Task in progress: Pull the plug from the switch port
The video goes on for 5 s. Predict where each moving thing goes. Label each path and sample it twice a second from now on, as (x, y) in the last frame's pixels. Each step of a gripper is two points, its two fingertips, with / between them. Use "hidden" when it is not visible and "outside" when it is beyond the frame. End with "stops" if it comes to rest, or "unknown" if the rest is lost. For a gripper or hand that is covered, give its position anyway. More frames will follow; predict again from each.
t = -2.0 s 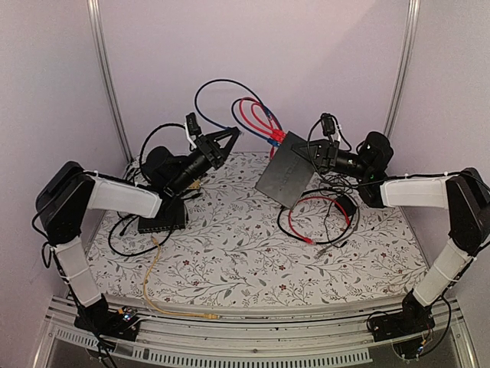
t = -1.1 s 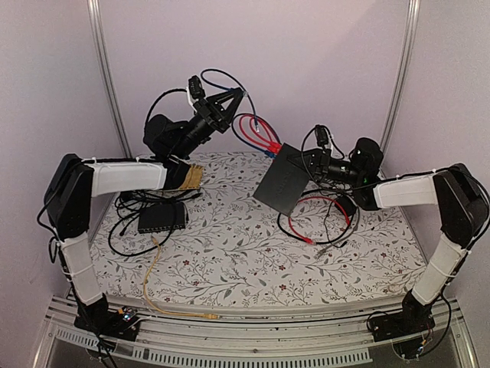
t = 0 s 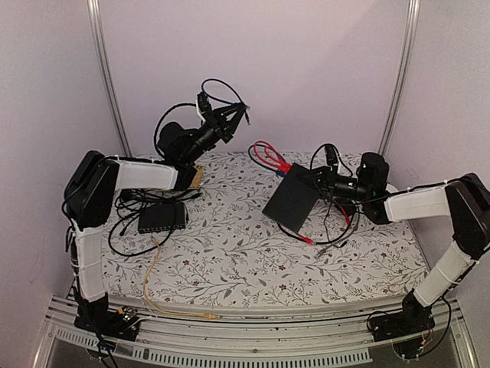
dark grey network switch: (292, 198) (309, 169) (322, 146) (321, 147) (320, 148) (318, 151) (305, 163) (287, 172) (279, 173) (275, 174) (271, 175)
blue ethernet cable: (227, 95) (265, 119) (297, 142) (303, 158) (309, 175) (314, 189) stops
blue ethernet cable: (268, 161) (296, 123) (319, 93) (317, 95) (314, 97) (309, 101) (286, 115) (261, 124) (251, 127) (247, 129) (244, 129)
red ethernet cable: (269, 157) (295, 120) (316, 89) (314, 91) (312, 93) (307, 97) (285, 113) (262, 123) (252, 125) (248, 127) (245, 128)
red ethernet cable: (276, 159) (302, 122) (323, 92) (320, 94) (318, 96) (313, 100) (292, 116) (268, 125) (259, 126) (256, 128) (253, 129)
robot's left gripper: (244, 107)/(244, 106) (257, 121)/(257, 120) (316, 155)/(315, 154) (322, 193)/(319, 179) (305, 222)/(310, 204) (285, 226)/(290, 206) (262, 173)/(262, 163) (253, 152)/(249, 147) (255, 156)/(252, 152) (255, 153)/(253, 149) (260, 152)/(258, 150)
robot's right gripper: (298, 176)/(299, 180) (325, 138)/(326, 141) (335, 118)/(336, 121) (333, 122)/(334, 125) (330, 125)/(331, 128) (327, 128)/(328, 131) (312, 139)/(313, 142) (291, 152)/(291, 155) (284, 150)/(283, 153) (281, 151)/(280, 155) (277, 152)/(276, 156)

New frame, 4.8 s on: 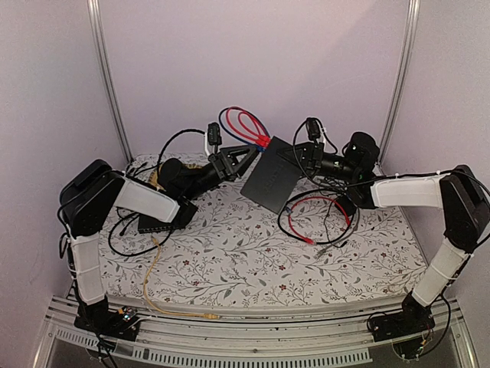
blue ethernet cable: (244, 130) (243, 129) (243, 129) (243, 128) (241, 128) (242, 129) (243, 129) (244, 128) (242, 127) (239, 126) (234, 116)
robot's left gripper: (258, 151)/(255, 149) (263, 154)/(261, 152) (264, 154)/(262, 152) (264, 153)/(263, 151) (261, 149)/(260, 147) (262, 150)/(261, 148) (263, 150)/(262, 150) (261, 149)/(261, 148) (260, 151)/(260, 151) (259, 147)/(259, 147) (252, 141)/(251, 140)

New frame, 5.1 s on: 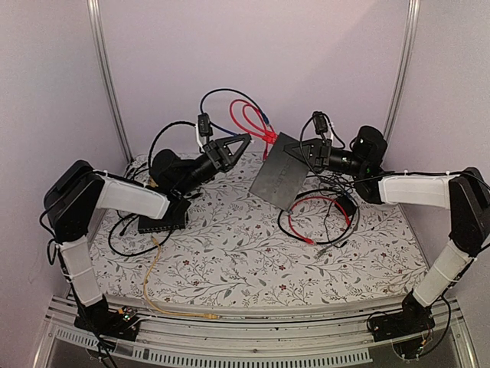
dark grey network switch: (281, 171) (288, 169) (302, 173) (311, 182) (317, 187) (323, 172) (324, 162) (322, 162) (321, 161) stops
blue ethernet cable: (233, 113) (235, 109) (238, 108) (239, 116) (239, 124) (282, 143) (298, 166) (296, 191) (295, 197) stops
red ethernet cable: (251, 126) (260, 121) (271, 124) (279, 132) (286, 134) (298, 113) (304, 102) (303, 106) (303, 104) (302, 102) (298, 103)
red ethernet cable: (258, 127) (268, 123) (280, 127) (289, 133) (297, 132) (313, 112) (320, 102) (319, 105) (318, 104) (317, 101) (313, 103)
robot's left gripper: (250, 138)/(250, 138) (243, 140)/(243, 140) (245, 145)/(245, 144) (244, 124)/(244, 123) (257, 130)/(258, 128) (292, 149)/(292, 148) (330, 191)/(330, 189) (322, 213)/(324, 203) (319, 224)/(322, 210) (319, 235)/(321, 218) (284, 197)/(284, 184)
robot's right gripper: (285, 149)/(285, 151) (297, 143)/(296, 146) (308, 148)/(307, 151) (317, 160)/(316, 163) (324, 162)/(323, 164) (330, 148)/(329, 150) (336, 134)/(336, 136) (331, 138)/(331, 140) (329, 140)/(330, 142) (329, 136)/(329, 138) (326, 134)/(326, 137)

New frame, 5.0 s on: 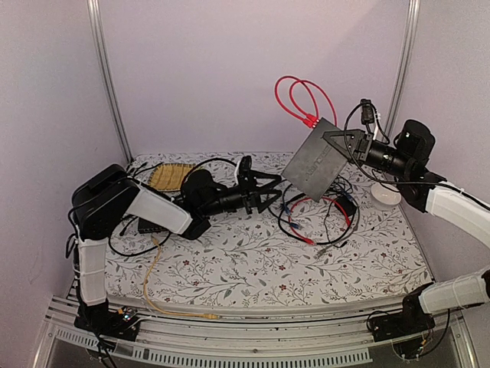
dark grey network switch: (318, 159) (305, 166) (295, 172) (287, 177) (284, 179) (283, 179) (283, 179) (283, 179) (283, 179) stops
red ethernet cable: (298, 103) (284, 112) (272, 120) (263, 127) (260, 129) (259, 129) (258, 129) (257, 130) (260, 130) (263, 130) (265, 128)
red ethernet cable: (312, 103) (299, 112) (287, 120) (277, 126) (274, 127) stops
robot's left gripper: (281, 194)/(281, 180) (269, 167)/(268, 161) (265, 149)/(263, 146) (270, 148)/(268, 146) (274, 149)/(272, 147) (277, 148)/(276, 147) (279, 149)/(278, 148) stops
robot's right gripper: (325, 135)/(326, 137) (310, 145)/(311, 147) (300, 148)/(301, 151) (293, 153)/(293, 157) (290, 156)/(290, 159) stops

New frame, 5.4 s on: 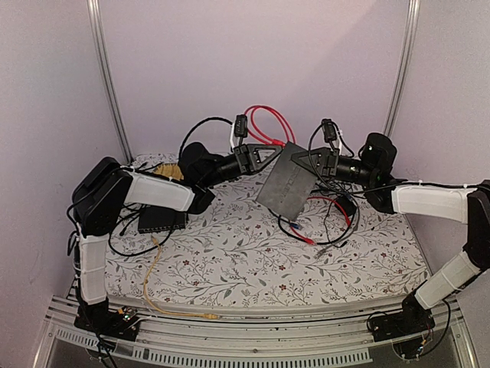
dark grey network switch: (289, 181) (290, 184) (291, 188) (290, 188) (289, 189) (294, 182) (305, 167) (318, 157) (326, 154) (325, 159) (324, 159)
red ethernet cable: (266, 127) (266, 131) (266, 136) (263, 136) (261, 137) (253, 136) (255, 134) (295, 146) (327, 195) (322, 204) (322, 204)
red ethernet cable: (273, 127) (272, 130) (272, 134) (270, 134) (269, 135) (275, 131) (297, 113) (311, 98) (324, 94) (322, 100) (321, 99)
robot's left gripper: (281, 150)/(280, 149) (282, 150)/(281, 150) (280, 155)/(280, 155) (279, 156)/(279, 156) (278, 156)/(278, 156) (273, 153)/(273, 153) (255, 144)/(255, 143) (294, 157)/(294, 156) (330, 199)/(329, 196) (319, 212)/(320, 199) (311, 206)/(315, 190)
robot's right gripper: (294, 157)/(294, 159) (296, 157)/(295, 160) (295, 162)/(295, 165) (295, 163)/(295, 166) (294, 163)/(294, 166) (295, 162)/(295, 165) (305, 149)/(305, 152) (324, 133)/(323, 136) (335, 131)/(335, 133) stops

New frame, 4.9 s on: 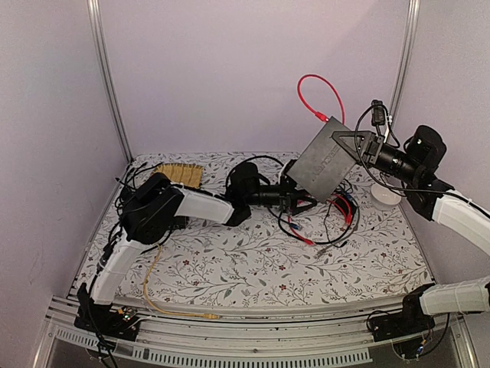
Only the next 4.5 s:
dark grey network switch: (325, 159) (322, 157) (319, 160) (307, 166) (295, 171) (289, 173) stops
red ethernet cable: (322, 100) (320, 99) (315, 102) (300, 110) (286, 117) (281, 120) stops
robot's left gripper: (315, 202)/(318, 188) (296, 210)/(302, 197) (266, 181)/(274, 174) (257, 152)/(259, 149) (264, 143)/(265, 142) (272, 143)/(272, 141) (277, 143)/(277, 142) (281, 143)/(281, 142) (283, 145)/(283, 144) (284, 146)/(284, 145)
robot's right gripper: (334, 135)/(334, 137) (333, 133)/(333, 135) (328, 135)/(329, 138) (312, 144)/(312, 146) (299, 149)/(299, 152) (295, 151)/(295, 154) stops

